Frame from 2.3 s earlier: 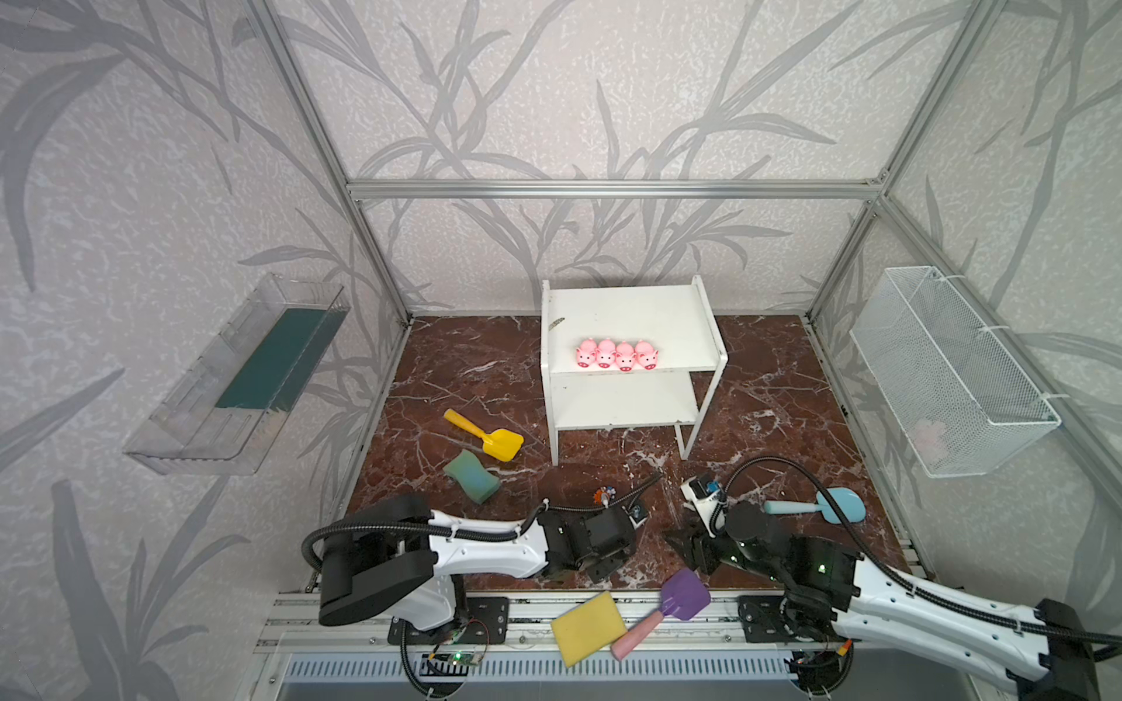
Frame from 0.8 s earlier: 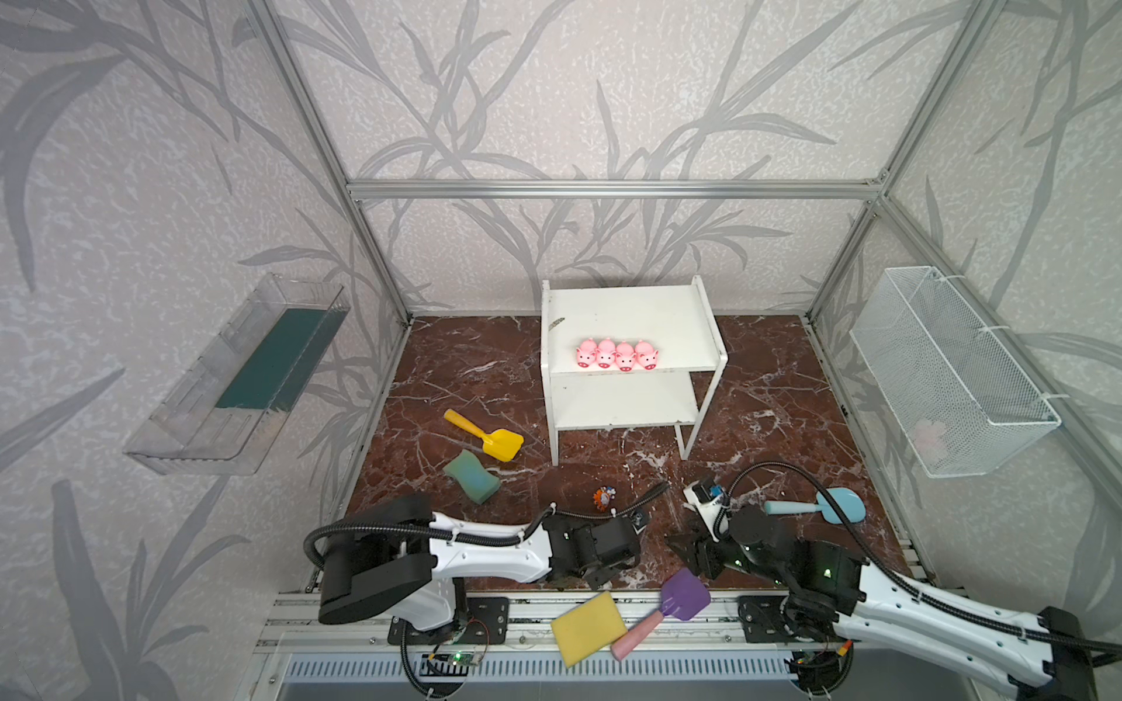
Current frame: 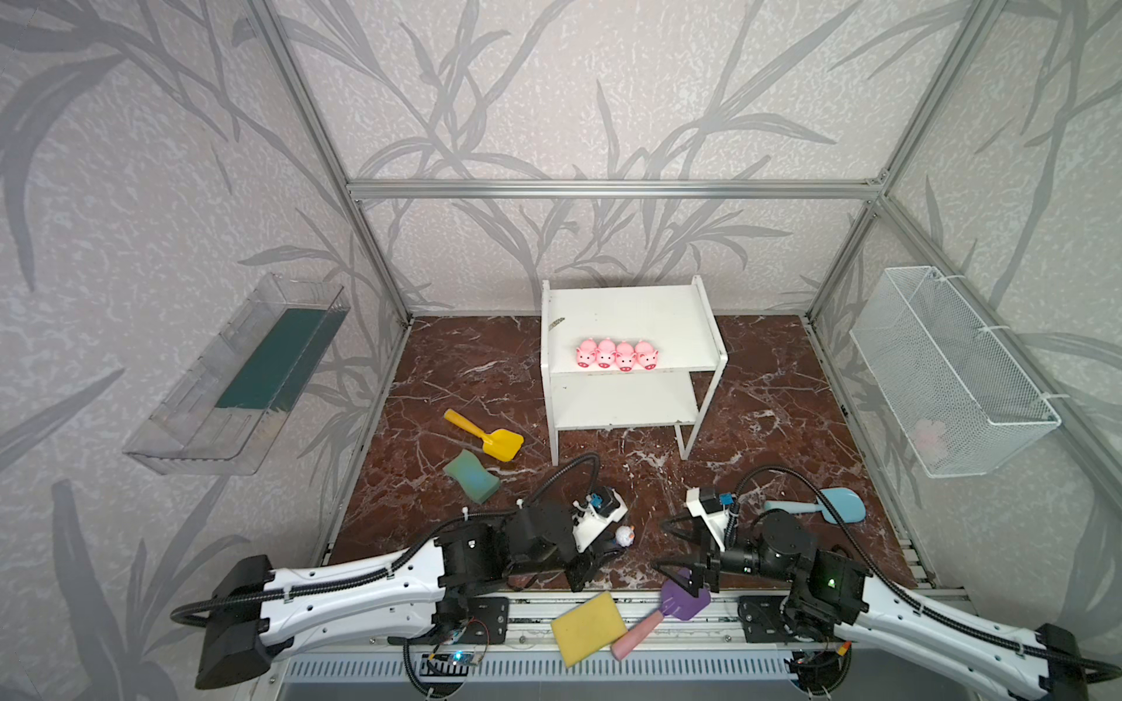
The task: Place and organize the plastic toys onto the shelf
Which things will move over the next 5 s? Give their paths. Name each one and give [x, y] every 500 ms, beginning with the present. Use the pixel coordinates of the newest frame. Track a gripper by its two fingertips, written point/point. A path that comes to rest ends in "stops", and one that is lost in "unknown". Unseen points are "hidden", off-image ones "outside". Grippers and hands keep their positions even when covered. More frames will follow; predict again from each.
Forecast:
small pink-and-white figurine: [624, 535] [624, 538] [619, 536] [619, 522] [618, 502] [609, 460] [585, 442] [573, 423] [569, 415] [564, 410] [561, 410]
robot's left gripper: [620, 542]/[624, 551] [621, 548]/[624, 557] [618, 546]/[620, 555] [616, 539]/[618, 548] [600, 517]/[614, 545] [533, 478]/[572, 511] [517, 473]/[559, 503] stops
robot's right gripper: [652, 563]/[657, 527] [630, 552]/[628, 515] [620, 544]/[615, 513] [613, 537]/[609, 519] [614, 509]/[615, 497] [599, 466]/[606, 454] [575, 447]/[584, 435] [564, 425]/[574, 414] [561, 419]/[573, 408] stops

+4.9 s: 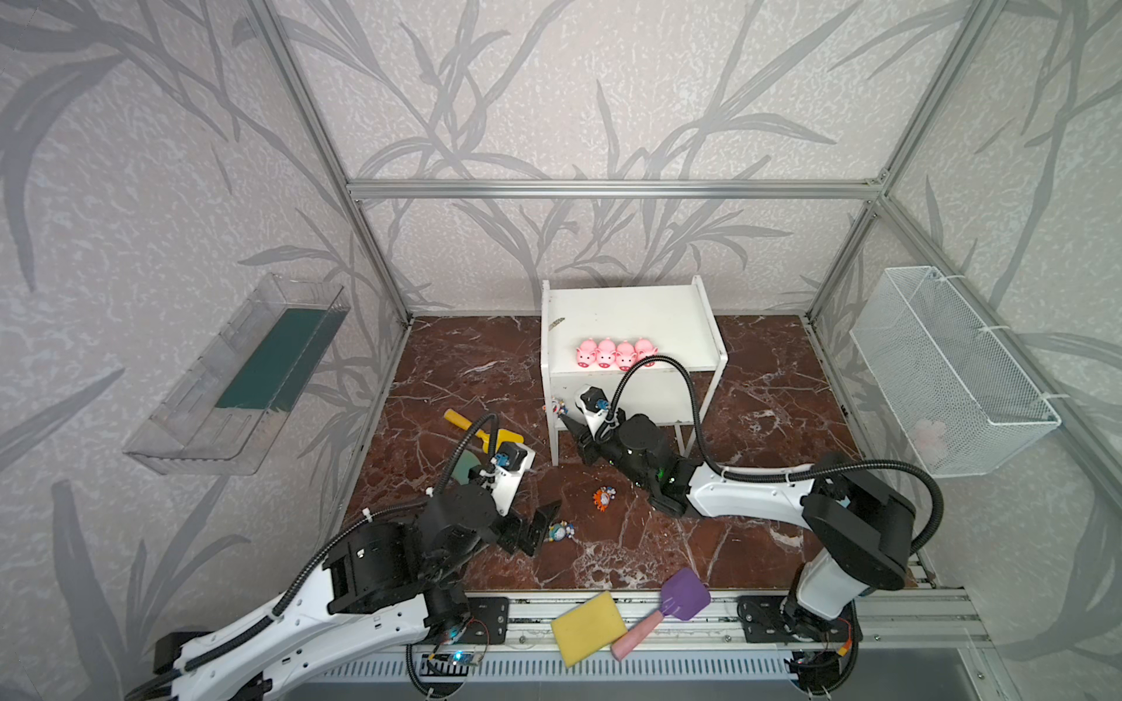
small pink-and-white figurine: [561, 410] [561, 410] [561, 410] [561, 410] [561, 410] [562, 411] [564, 413] [561, 416] [555, 421] [549, 427] [541, 431]
robot's left gripper: [518, 474]/[561, 504] [510, 467]/[555, 495] [503, 462]/[550, 485] [483, 435]/[532, 437] [502, 409]/[542, 402] [522, 401]/[552, 390] [535, 404]/[559, 394] [540, 415]/[560, 403] [549, 408]/[565, 396] [553, 414]/[564, 406] [553, 415]/[562, 409]
robot's right gripper: [563, 413]/[576, 402] [572, 427]/[589, 413] [558, 422]/[580, 404] [555, 419]/[571, 405] [557, 419]/[572, 406] [571, 430]/[590, 414] [580, 450]/[601, 427] [591, 457]/[612, 434] stops

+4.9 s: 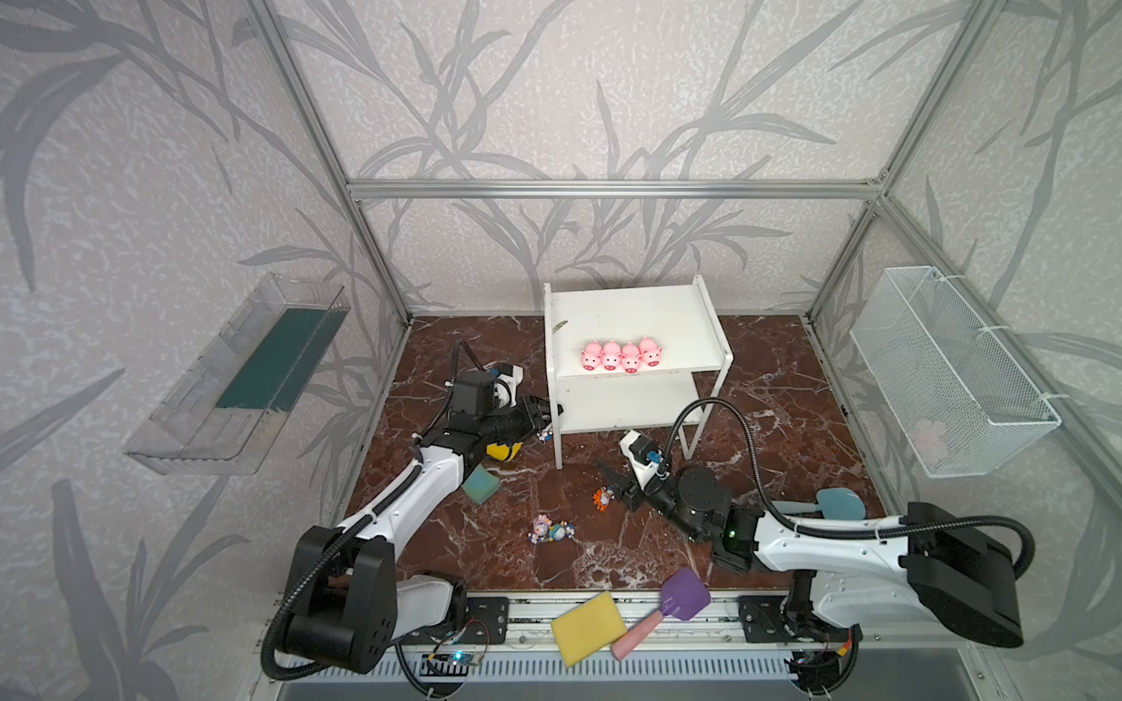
small pink-and-white figurine: [543, 429] [533, 436] [520, 464] [520, 486] [518, 486] [538, 476] [576, 474] [599, 483] [605, 489] [607, 490] [625, 482]
robot's left gripper: [553, 415]/[562, 409] [544, 412]/[552, 406] [526, 445]/[535, 441] [530, 470]/[537, 466] [530, 471]/[537, 467] [537, 470]/[548, 465] [552, 473]/[563, 474] [584, 485]/[596, 492] [597, 486]/[608, 493] [603, 485]/[610, 490] [609, 474]/[616, 479]
robot's right gripper: [596, 458]/[618, 436] [597, 460]/[619, 438] [570, 498]/[590, 465] [522, 515]/[541, 481] [513, 499]/[523, 482] [532, 483]/[538, 474] [575, 483]/[579, 474] [597, 500]/[602, 492] [601, 502]/[606, 494] [608, 504]/[615, 491] [626, 511]/[641, 489]

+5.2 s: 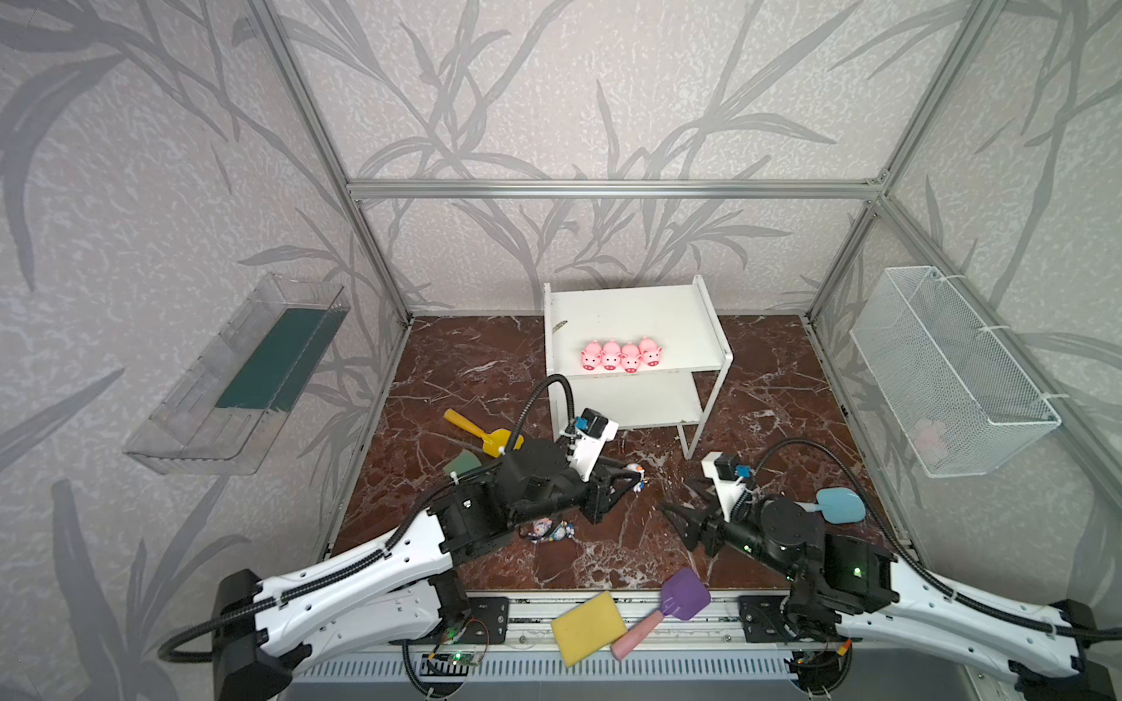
small pink-and-white figurine: [636, 477] [687, 459] hidden hidden hidden hidden hidden hidden hidden hidden hidden
robot's left gripper: [631, 469]/[639, 476] [684, 454]/[694, 463] [696, 422]/[706, 429] [682, 408]/[692, 415] [686, 404]/[697, 411] [681, 401]/[698, 411] [674, 399]/[697, 412] [663, 395]/[695, 409] [664, 389]/[700, 401] [664, 384]/[694, 391] [670, 387]/[689, 391]
robot's right gripper: [661, 504]/[685, 480] [720, 496]/[762, 480] stops

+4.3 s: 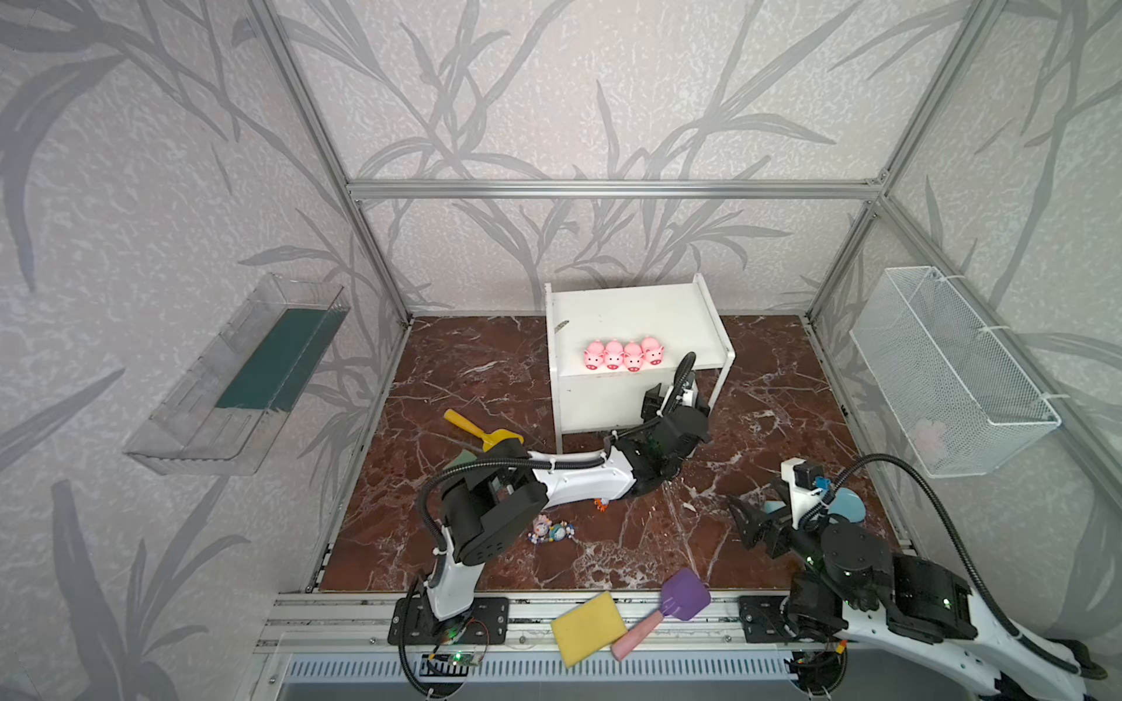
robot's left gripper: [662, 385]/[697, 394] [670, 385]/[689, 389] [663, 400]/[682, 406] [665, 449]/[683, 463] [654, 509]/[666, 531] [638, 524]/[647, 549] [636, 525]/[645, 550] [637, 519]/[647, 545] [637, 518]/[647, 544] [618, 504]/[638, 544] [632, 504]/[654, 532]
robot's right gripper: [727, 497]/[767, 480] [726, 498]/[767, 480] [728, 498]/[767, 480] [713, 502]/[752, 483] [683, 508]/[714, 499] [653, 525]/[661, 525] [640, 532]/[639, 529] [637, 538]/[636, 535] [632, 538]/[632, 537] [643, 537]/[643, 533] [649, 547]/[652, 536]

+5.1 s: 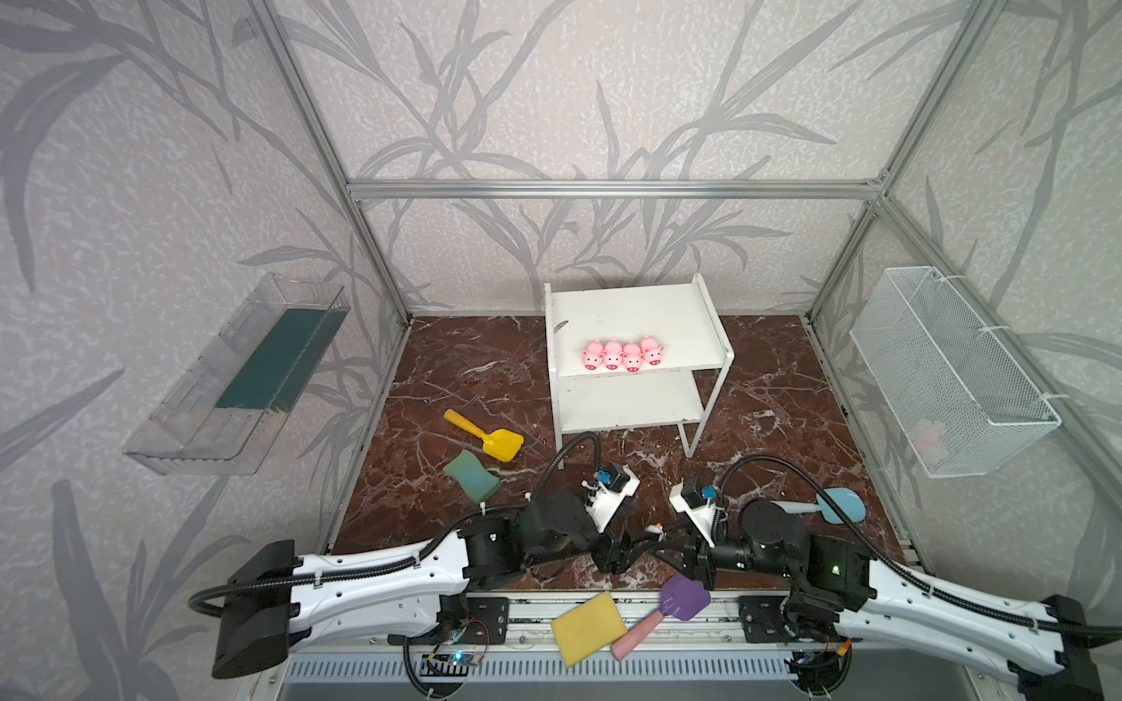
small pink-and-white figurine: [654, 533] [653, 534] [652, 536] [651, 535] [652, 533] [649, 533] [647, 533] [661, 516] [669, 505] [672, 499] [672, 492]
robot's left gripper: [637, 510]/[658, 536] [652, 523]/[664, 539] [664, 532]/[671, 541] [662, 526]/[670, 535] [657, 520]/[663, 529] [660, 526]/[665, 535] [658, 523]/[666, 537] [653, 509]/[665, 526] [663, 505]/[674, 517] [665, 493]/[676, 505] [671, 492]/[679, 500]
robot's right gripper: [649, 549]/[652, 538] [653, 544]/[658, 531] [654, 547]/[660, 534] [654, 544]/[664, 522] [651, 552]/[665, 523] [652, 545]/[659, 527] [651, 542]/[655, 532] [658, 527]/[662, 519] [663, 515]/[668, 508] [664, 512]/[669, 505] [665, 512]/[675, 501]

